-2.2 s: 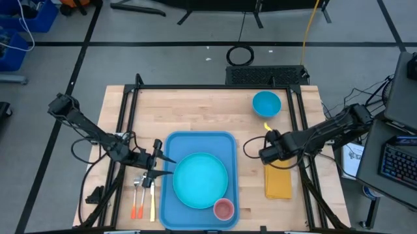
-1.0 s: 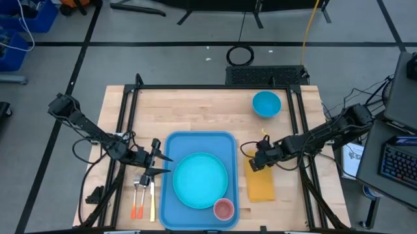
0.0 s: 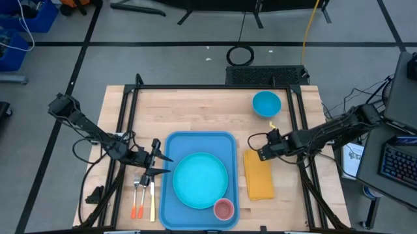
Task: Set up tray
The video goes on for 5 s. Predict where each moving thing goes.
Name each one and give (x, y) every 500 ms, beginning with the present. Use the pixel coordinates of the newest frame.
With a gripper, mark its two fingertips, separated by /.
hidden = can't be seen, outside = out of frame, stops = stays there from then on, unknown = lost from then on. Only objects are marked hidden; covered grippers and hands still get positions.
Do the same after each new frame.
yellow folded napkin: (259, 174) (259, 174) (258, 175) (255, 178) (255, 179) (256, 179) (257, 177) (257, 177) (256, 177) (254, 176) (250, 170)
robot's right gripper: (264, 152)/(270, 151) (263, 153)/(270, 151) (259, 155)/(265, 153) (256, 158)/(261, 156) (254, 159)/(258, 157) (255, 157)/(256, 157) (255, 155)/(255, 155) (251, 156)/(251, 156) (249, 157)/(249, 157) (247, 157)/(247, 157) (244, 155)/(244, 155)

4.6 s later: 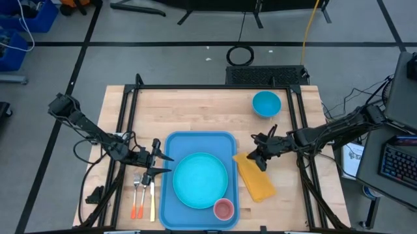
yellow folded napkin: (254, 176) (249, 169) (247, 163) (245, 159) (240, 156) (231, 152) (223, 148) (217, 146) (214, 145) stops
robot's right gripper: (247, 157)/(247, 157) (243, 152)/(243, 152) (242, 145)/(242, 145) (237, 143)/(237, 143) (229, 141)/(229, 141) (220, 139)/(220, 139) (212, 136)/(212, 136) (204, 133)/(204, 133) (204, 133)/(204, 133) (204, 133)/(204, 132) (203, 134)/(203, 129)

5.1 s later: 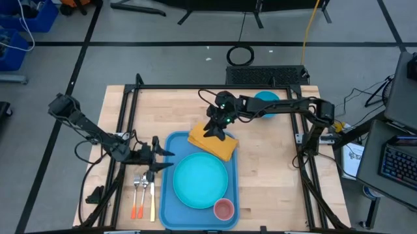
robot's left gripper: (175, 155)/(174, 164) (181, 139)/(182, 143) (182, 128)/(184, 130) (179, 128)/(185, 130) (185, 129)/(192, 129) (192, 131)/(199, 133) (194, 131)/(199, 133) (196, 131)/(197, 131) (197, 131)/(197, 131) (196, 130)/(197, 130) (193, 134)/(194, 134)
robot's right gripper: (203, 135)/(203, 130) (208, 147)/(206, 141) (218, 171)/(215, 163) (227, 179)/(223, 172) (231, 181)/(228, 174) stops

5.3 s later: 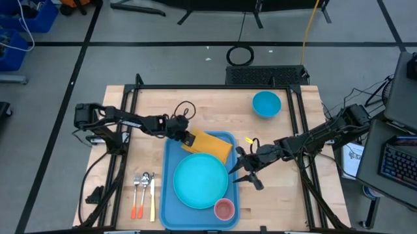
robot's left gripper: (191, 136)/(191, 137) (187, 141)/(187, 141) (185, 145)/(186, 145) (185, 147)/(185, 147) (184, 142)/(186, 143) (185, 137)/(187, 138) (187, 138)/(188, 141) (187, 138)/(187, 138) (191, 137)/(191, 137) (200, 142)/(200, 142) (208, 144)/(208, 144)
robot's right gripper: (233, 182)/(229, 174) (233, 181)/(230, 174) (233, 181)/(230, 174) (233, 181)/(230, 174) (232, 179)/(229, 172) (232, 179)/(229, 171) (229, 164)/(229, 163) (230, 151)/(230, 151) (227, 150)/(227, 150) (227, 152)/(227, 152) (228, 155)/(228, 155)

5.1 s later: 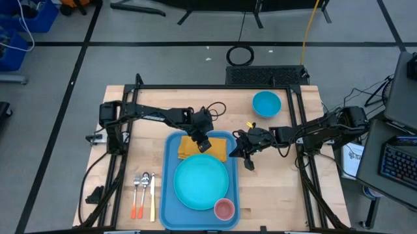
robot's left gripper: (208, 145)/(208, 145) (207, 146)/(207, 146) (207, 145)/(207, 145) (208, 142)/(208, 142) (209, 142)/(210, 142) (208, 141)/(208, 141) (208, 140)/(208, 140) (204, 143)/(204, 143) (202, 143)/(203, 144) (201, 140)/(202, 141) (194, 145)/(194, 146)

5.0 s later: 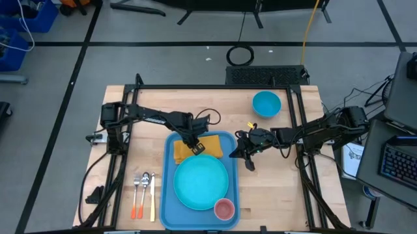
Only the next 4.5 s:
robot's left gripper: (194, 145)/(194, 146) (194, 144)/(194, 144) (195, 144)/(195, 144) (196, 144)/(196, 144) (196, 142)/(196, 142) (199, 171)/(199, 171) (201, 182)/(201, 182) (205, 182)/(205, 182) (211, 186)/(211, 186) (213, 192)/(213, 192)
robot's right gripper: (229, 156)/(229, 156) (228, 156)/(228, 156) (228, 156)/(228, 156) (228, 156)/(228, 156) (229, 156)/(229, 156) (229, 156)/(229, 156) (229, 157)/(229, 157) (230, 166)/(230, 166) (234, 183)/(234, 183) (233, 182)/(233, 182)

